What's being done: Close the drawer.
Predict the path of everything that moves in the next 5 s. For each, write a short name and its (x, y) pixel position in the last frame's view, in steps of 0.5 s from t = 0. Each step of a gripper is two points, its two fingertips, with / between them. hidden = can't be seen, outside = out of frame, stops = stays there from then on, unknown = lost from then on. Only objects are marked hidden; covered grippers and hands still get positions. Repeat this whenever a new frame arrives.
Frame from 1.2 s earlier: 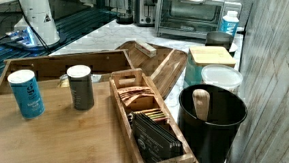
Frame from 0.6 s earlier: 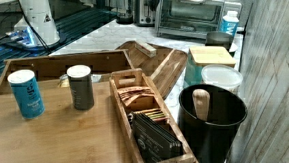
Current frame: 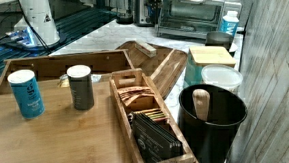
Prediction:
robot gripper: (153, 24)/(153, 21) (144, 31)/(144, 28) (136, 37)/(136, 34) (127, 44)/(127, 41) (112, 49)/(112, 46) (96, 54)/(96, 51) (84, 59)/(84, 55) (78, 62)/(78, 59) (73, 68)/(74, 64) (72, 77)/(73, 73) (71, 83)/(72, 79)

